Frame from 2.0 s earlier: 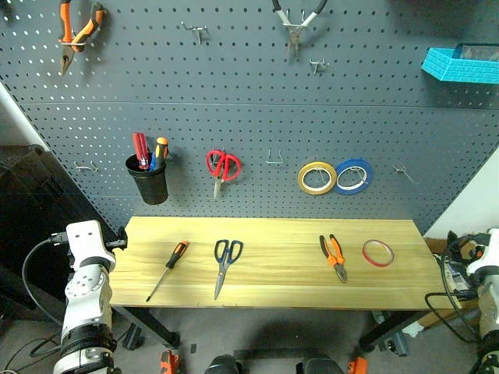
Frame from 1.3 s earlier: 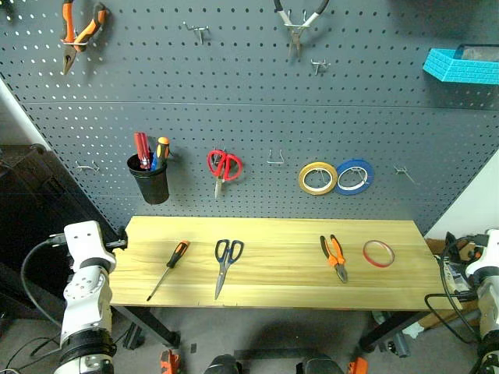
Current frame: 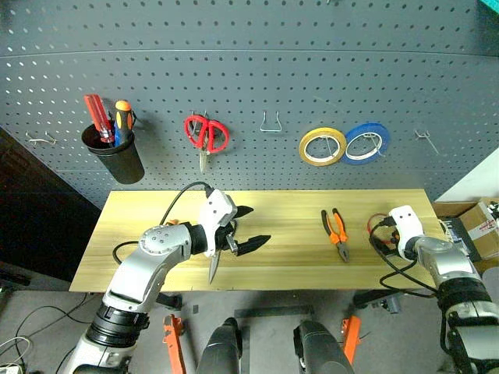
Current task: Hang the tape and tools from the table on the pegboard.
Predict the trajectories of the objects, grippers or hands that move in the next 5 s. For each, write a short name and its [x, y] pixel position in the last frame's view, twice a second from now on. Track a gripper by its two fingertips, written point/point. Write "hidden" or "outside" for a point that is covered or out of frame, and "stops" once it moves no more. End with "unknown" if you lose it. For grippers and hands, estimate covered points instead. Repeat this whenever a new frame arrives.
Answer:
red tape roll: [384, 228] [383, 228] [404, 220] [448, 153] [431, 151] [411, 142] [413, 143] [408, 143] [404, 143] [407, 145] [410, 147]
orange and black pliers: [337, 234] [337, 234] [337, 234] [336, 231] [334, 231] [333, 230] [334, 231] [331, 228] [328, 227] [306, 163] [270, 86]
left gripper: [254, 209]/[271, 236] [263, 205]/[279, 234] [275, 197]/[292, 228] [297, 183]/[314, 216] [295, 178]/[312, 210] [246, 181]/[262, 210] [243, 201]/[253, 232] [239, 202]/[250, 233] [235, 203]/[248, 233] [203, 186]/[225, 209] [186, 162]/[213, 182]
right gripper: [370, 238]/[398, 232] [370, 239]/[387, 233] [391, 230]/[400, 227] [420, 158]/[430, 157] [410, 154]/[419, 153] [343, 223]/[370, 217] [318, 232]/[345, 228] [323, 233]/[342, 229] [324, 232]/[334, 229] [295, 173]/[314, 166] [254, 99]/[283, 88]

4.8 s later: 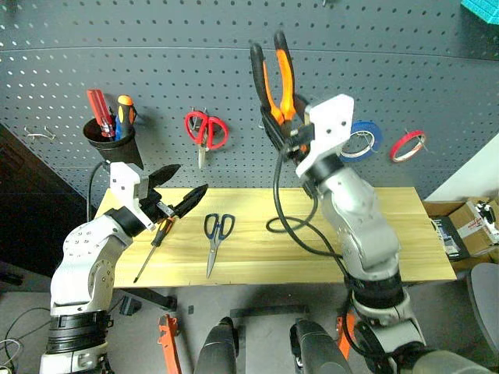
red tape roll: [408, 146] [414, 148] [417, 149] [420, 150] [418, 149] [416, 148] [417, 146] [411, 144] stops
orange and black pliers: [279, 95] [256, 73] [267, 79] [276, 98] [275, 105] [272, 104] [272, 102] [267, 102] stops
blue-handled scissors: [216, 241] [219, 239] [220, 239] [222, 238] [221, 239] [219, 239] [219, 239] [213, 232] [208, 196] [202, 161] [199, 144]
left gripper: [181, 164]/[208, 185] [193, 159]/[221, 178] [205, 148]/[233, 167] [206, 143]/[235, 162] [192, 182]/[225, 192] [190, 230]/[224, 234] [210, 243]/[221, 245] [205, 238]/[213, 240] [199, 207]/[207, 209] [192, 176]/[201, 179] [175, 183]/[193, 187]
right gripper: [261, 108]/[293, 95] [243, 86]/[267, 78] [255, 92]/[278, 81] [266, 108]/[288, 99] [271, 167]/[295, 153] [269, 230]/[292, 207] [272, 238]/[296, 216] [283, 227]/[307, 208] [285, 216]/[309, 192] [287, 205]/[312, 176] [282, 208]/[307, 180]

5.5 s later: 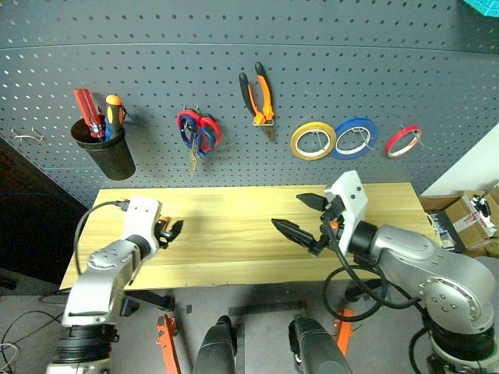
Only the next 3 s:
orange and black pliers: [260, 102] [262, 100] [259, 99] [263, 100] [266, 100] stops
blue-handled scissors: [196, 141] [197, 140] [195, 139] [200, 137] [203, 136] stops
black and orange screwdriver: [152, 247] [151, 246] [148, 247] [157, 245] [133, 191] [100, 126] [91, 114]
left gripper: [152, 217]/[183, 221] [132, 228]/[162, 231] [139, 235]/[154, 238] [153, 236]/[164, 237] [125, 182]/[139, 182] [87, 115]/[105, 115] [48, 67]/[80, 65]
right gripper: [271, 220]/[296, 196] [248, 220]/[279, 197] [243, 218]/[271, 197] [239, 243]/[258, 203] [241, 237]/[259, 194] [246, 221]/[264, 180] [250, 208]/[270, 168]

